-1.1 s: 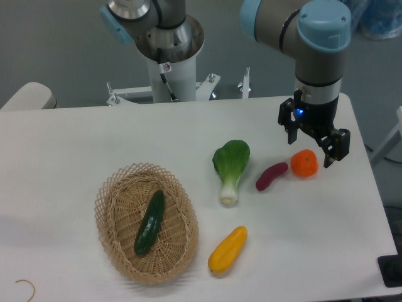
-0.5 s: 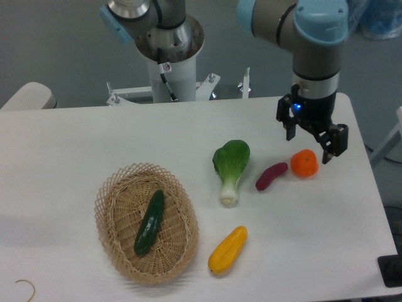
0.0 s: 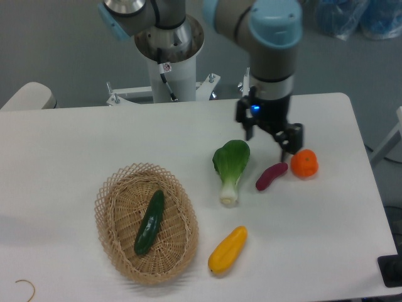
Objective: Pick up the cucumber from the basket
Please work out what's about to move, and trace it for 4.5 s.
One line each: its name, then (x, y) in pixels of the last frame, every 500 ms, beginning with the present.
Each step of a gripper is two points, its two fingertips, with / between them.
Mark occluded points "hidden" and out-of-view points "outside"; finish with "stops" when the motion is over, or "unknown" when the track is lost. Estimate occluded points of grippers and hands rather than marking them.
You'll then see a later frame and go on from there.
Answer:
dark green cucumber: (150, 223) (150, 223) (150, 223) (150, 223) (150, 223) (155, 226) (165, 231) (188, 229) (237, 215) (286, 201)
gripper: (287, 159)/(254, 139) (213, 178)/(178, 167) (180, 202)/(147, 192) (171, 216)/(139, 206) (168, 217)/(138, 207) (163, 217)/(144, 210) (165, 221)/(149, 216) (198, 222)/(180, 216) (277, 204)/(260, 195) (310, 194)/(294, 183)

